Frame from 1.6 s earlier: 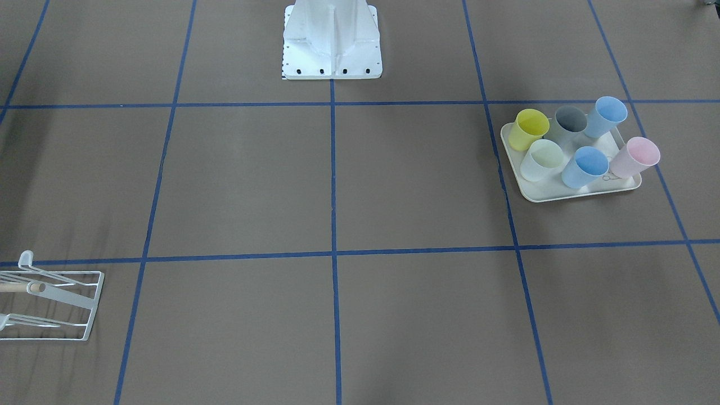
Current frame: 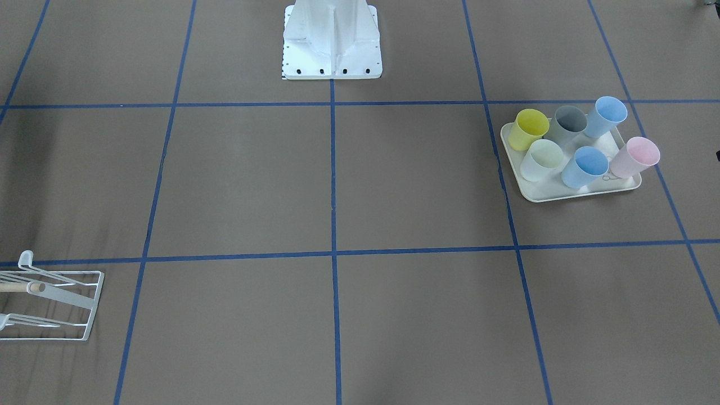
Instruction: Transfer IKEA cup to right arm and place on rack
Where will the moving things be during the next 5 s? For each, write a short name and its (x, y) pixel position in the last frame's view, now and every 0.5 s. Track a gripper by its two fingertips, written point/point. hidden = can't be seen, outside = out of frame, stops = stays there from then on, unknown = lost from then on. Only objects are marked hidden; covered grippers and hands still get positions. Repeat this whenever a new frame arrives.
pink cup: (634, 158) (634, 158) (634, 158) (634, 158) (637, 158) (647, 159) (656, 160) (664, 161) hidden (713, 232) (604, 222)
robot's left gripper: outside outside/(705, 143) (694, 148)/(661, 141) (680, 152)/(649, 146) (671, 159)/(645, 153) (657, 159)/(639, 155) (646, 156)/(645, 156) (698, 162)/(697, 161) outside outside (622, 228)/(622, 228)
robot's right gripper: outside outside outside outside outside outside outside outside outside (52, 204)/outside (188, 209)/(143, 220)

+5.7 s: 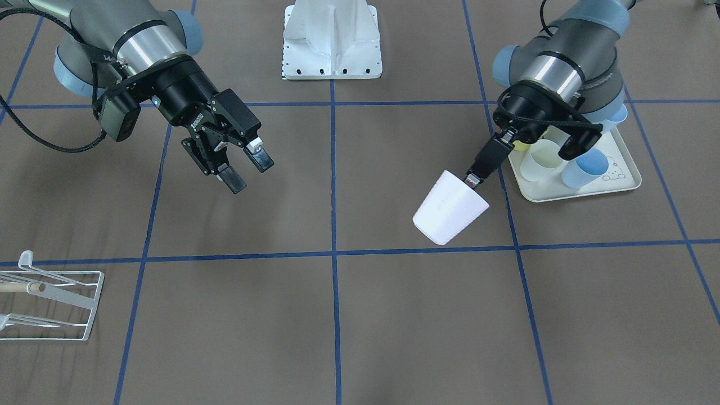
pink cup: (450, 209) (417, 189) (391, 173) (371, 160) (351, 147) (338, 139) (330, 138) (323, 137) (298, 150) (259, 171) (235, 185)
robot's left gripper: (460, 201)/(460, 201) (421, 189)/(422, 189) (382, 153)/(383, 152) (361, 130)/(362, 129) (347, 134)/(347, 134) (344, 148)/(344, 147) (336, 145)/(337, 145) (330, 140)/(331, 140) (329, 142)/(332, 140) (333, 146)/(349, 134) (343, 161)/(356, 142)
robot's right gripper: (267, 170)/(241, 190) (291, 153)/(275, 178) (319, 140)/(303, 168) (317, 138)/(307, 164) (319, 139)/(312, 163) (321, 139)/(313, 162) (322, 139)/(314, 163) (322, 143)/(314, 165) (322, 160)/(315, 174) (298, 176)/(293, 190) (176, 224)/(171, 237)

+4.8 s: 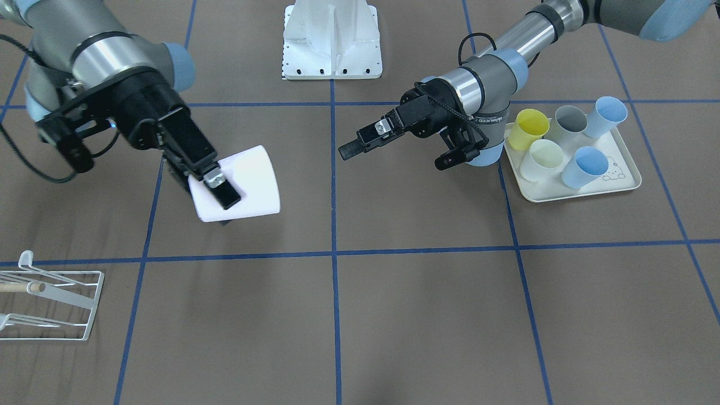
robot's left gripper: (341, 154)/(358, 138) (346, 174)/(351, 153) (344, 177)/(338, 155) stops
robot's right gripper: (238, 202)/(235, 217) (43, 247)/(31, 258) outside outside outside outside outside outside outside outside outside

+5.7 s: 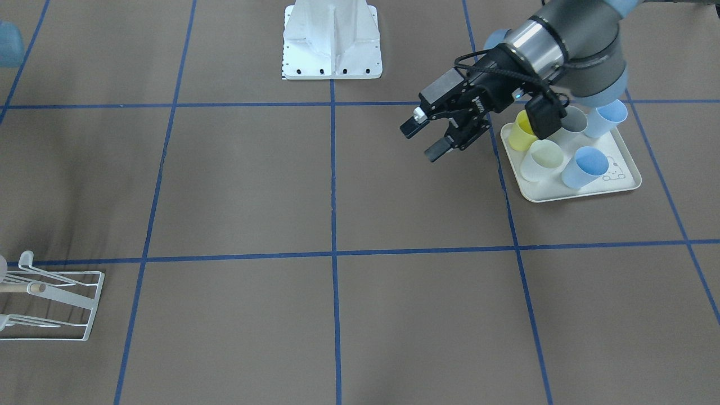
light blue cup: (585, 166) (585, 166) (585, 166) (585, 166) (585, 166) (585, 166) (585, 164) (584, 161) (583, 160) (575, 181) (566, 202)
robot's left gripper: (425, 159)/(403, 136) (542, 152)/(508, 135) (607, 149)/(565, 139) (631, 159)/(590, 149) (637, 175)/(598, 165) (635, 177)/(597, 167) (626, 176)/(589, 165) (612, 174)/(586, 166) (605, 161)/(604, 161) (661, 173)/(660, 173) (647, 199)/(646, 199)
robot's right gripper: outside (43, 190)/outside (143, 181)/(110, 193) (195, 184)/(163, 195) (206, 182)/(174, 193) stops

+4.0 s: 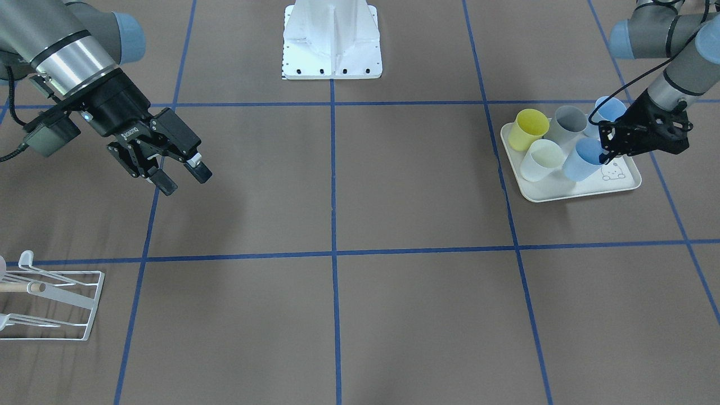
light blue cup: (584, 159) (575, 180) (566, 201) (540, 217) (425, 211) (389, 183) (357, 163) (333, 160) (313, 161) (300, 156) (289, 150)
robot's left gripper: (603, 162)/(602, 161) (658, 171)/(657, 171) (652, 198)/(651, 198) (548, 212)/(547, 212) (434, 201)/(434, 201) (394, 178)/(394, 178) (356, 160)/(356, 160) (332, 156)/(333, 156) (316, 158)/(316, 158) (300, 150)/(301, 150) (289, 144)/(289, 144)
robot's right gripper: (207, 179)/(174, 191) (207, 179)/(175, 191) (209, 179)/(177, 191) (213, 181)/(182, 193) (234, 175)/(210, 191) (249, 167)/(243, 189) (257, 162)/(257, 185) (266, 161)/(266, 183) stops

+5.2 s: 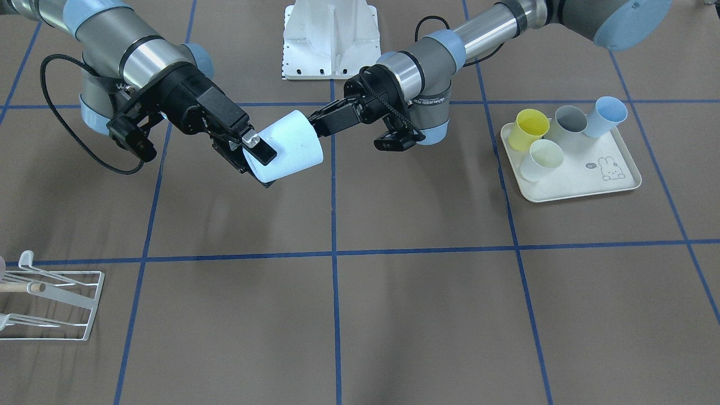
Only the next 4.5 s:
light blue cup: (283, 147) (282, 148) (280, 149) (278, 150) (245, 170) (172, 216) hidden hidden hidden hidden
robot's left gripper: (287, 143)/(288, 143) (285, 142)/(285, 142) (285, 144)/(285, 144) (285, 144)/(288, 143) (288, 140)/(304, 133) (294, 148)/(304, 132) (309, 163)/(298, 142) (340, 146)/(321, 124) stops
robot's right gripper: (272, 160)/(272, 181) (275, 158)/(275, 180) (279, 155)/(278, 177) (280, 166)/(278, 182) (260, 180)/(259, 196) (190, 229)/(184, 243) (63, 276)/(38, 284) outside outside outside

